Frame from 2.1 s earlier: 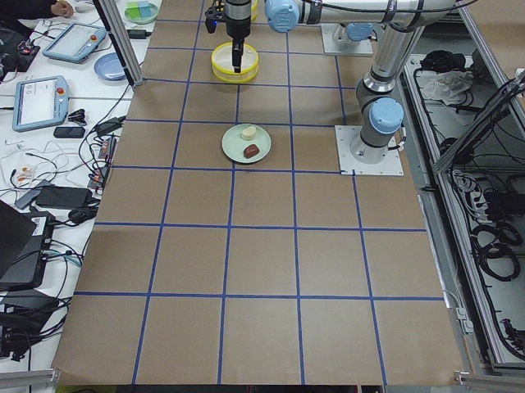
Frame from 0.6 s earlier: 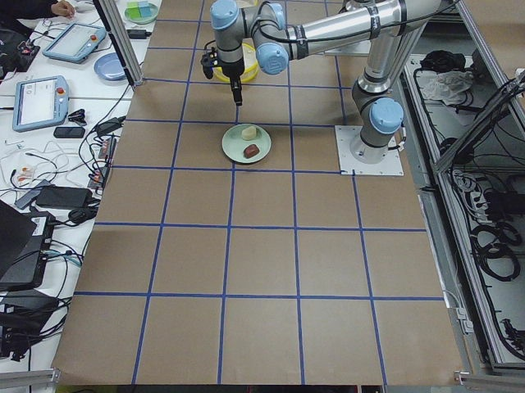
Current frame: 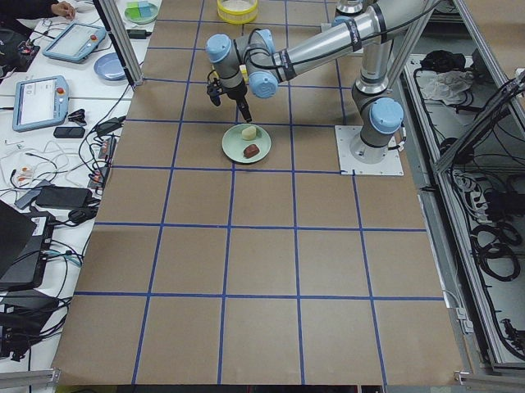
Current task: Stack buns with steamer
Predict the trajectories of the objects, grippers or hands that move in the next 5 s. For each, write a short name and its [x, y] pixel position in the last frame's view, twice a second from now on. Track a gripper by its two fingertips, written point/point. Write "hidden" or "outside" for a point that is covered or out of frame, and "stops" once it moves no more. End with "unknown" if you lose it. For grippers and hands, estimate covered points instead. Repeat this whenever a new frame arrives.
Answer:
pale yellow bun: [249, 133] [249, 133] [249, 133] [244, 125] [238, 116] [233, 108] hidden hidden hidden hidden hidden
robot's left gripper: [250, 121]/[244, 106] [253, 131]/[246, 116] [252, 137]/[246, 123] [253, 139]/[248, 127] [248, 133]/[248, 131] [231, 100]/[230, 98] [223, 64]/[222, 63] [229, 59]/[229, 58] [233, 65]/[231, 56] [236, 65]/[230, 47] [233, 60]/[227, 41]
robot's right gripper: outside outside outside outside outside outside [238, 1]/outside outside outside outside outside

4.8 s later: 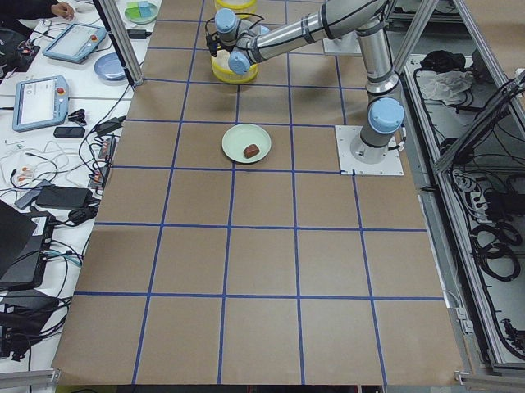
brown bun: [251, 151] [251, 151] [251, 151] [251, 151] [251, 151] [251, 151] [251, 151] [251, 151] [251, 151] [247, 148] [241, 143]
yellow steamer tier: [235, 3] [232, 11] [229, 19] [227, 27] [230, 35] [232, 44] [233, 47] stops
robot's left gripper: [236, 63]/[230, 45] [225, 62]/[221, 43] [214, 86]/[212, 68] [218, 118]/[214, 101] [228, 139]/[228, 122] [231, 148]/[237, 131] [231, 152]/[242, 137] [235, 155]/[247, 140] [239, 156]/[251, 140] [243, 155]/[251, 144] [244, 151]/[245, 149]
robot's right gripper: outside outside [229, 4]/[229, 3] [227, 19]/[227, 18] [231, 32]/[231, 31] [235, 36]/[235, 35] [236, 35]/[236, 34] [236, 36]/[236, 34] [237, 36]/[237, 35] [238, 34]/[239, 27] [238, 12]/[240, 0]

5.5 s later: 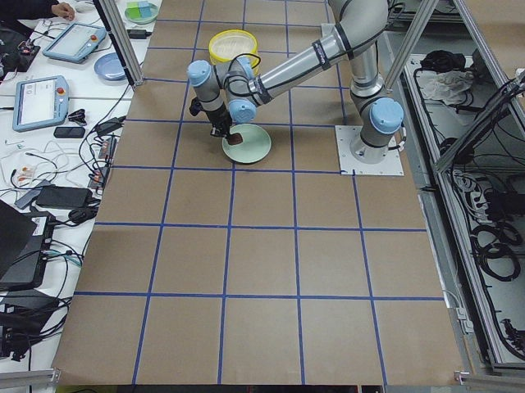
brown bun: [235, 139] [222, 103] [216, 70] [223, 51] [226, 53] [229, 55] [231, 56] [233, 56] stops
robot's left gripper: [229, 139]/[229, 138] [213, 107]/[213, 106] [208, 68]/[208, 67] [219, 49]/[219, 48] [228, 52]/[227, 44] [225, 58]/[224, 39] [217, 78]/[221, 61] [222, 90]/[227, 72] [238, 80]/[242, 63] [244, 71]/[248, 54] [244, 71]/[248, 54]

